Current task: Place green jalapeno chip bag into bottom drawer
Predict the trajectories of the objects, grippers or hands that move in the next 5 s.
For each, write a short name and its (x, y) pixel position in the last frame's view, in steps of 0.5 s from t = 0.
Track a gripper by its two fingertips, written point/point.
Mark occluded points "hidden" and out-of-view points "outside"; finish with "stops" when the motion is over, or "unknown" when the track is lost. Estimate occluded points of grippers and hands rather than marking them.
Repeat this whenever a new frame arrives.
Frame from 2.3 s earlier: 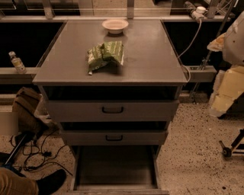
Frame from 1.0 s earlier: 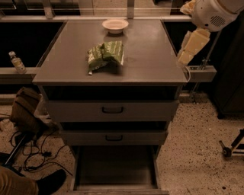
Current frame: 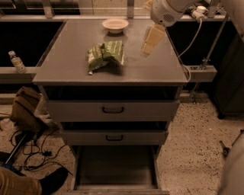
robot gripper: (144, 55)/(143, 6) (133, 57)/(131, 10) (122, 59)/(120, 15) (113, 63)/(109, 21) (105, 70)/(100, 30) (105, 71)/(101, 38) (102, 67)/(98, 46) (102, 64)/(99, 48) (101, 62)/(99, 49) (103, 60)/(100, 45) (102, 65)/(99, 49)

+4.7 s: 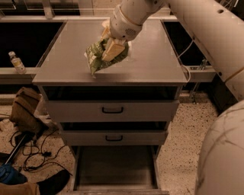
green jalapeno chip bag: (107, 54) (103, 63) (100, 71) (94, 87) (92, 93) (91, 113) (89, 133) (89, 136) (88, 144) (88, 155) (88, 159)
robot gripper: (104, 59)/(101, 44) (101, 68)/(98, 51) (98, 77)/(95, 59) (91, 92)/(89, 75) (89, 99)/(87, 82) (87, 118)/(86, 102) (84, 138)/(84, 123) (84, 141)/(85, 126) (84, 149)/(85, 135) (84, 160)/(86, 146) (83, 164)/(86, 151)

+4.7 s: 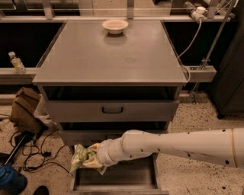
green jalapeno chip bag: (88, 159) (88, 159) (87, 158) (87, 161) (89, 165) (94, 171) (100, 178) (103, 176) (104, 171) (105, 172) (107, 172)
robot gripper: (83, 164)/(86, 150) (83, 164)/(86, 151) (83, 163)/(86, 151) (83, 166)/(87, 153) (86, 169)/(90, 157) (91, 175)/(95, 163) (97, 181)/(102, 171) (99, 179)/(104, 169) (100, 173)/(105, 164) (102, 174)/(107, 165) (103, 174)/(109, 166)

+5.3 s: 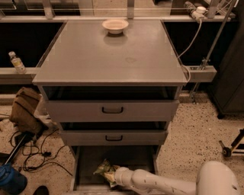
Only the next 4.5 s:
robot gripper: (104, 174)/(110, 166) (106, 173)/(112, 165) (107, 173)/(113, 166) (107, 173)/(114, 166) (106, 174)/(114, 166) (103, 178)/(119, 164) (101, 181)/(124, 163) (106, 180)/(130, 162) (114, 177)/(141, 160) (122, 181)/(155, 167)

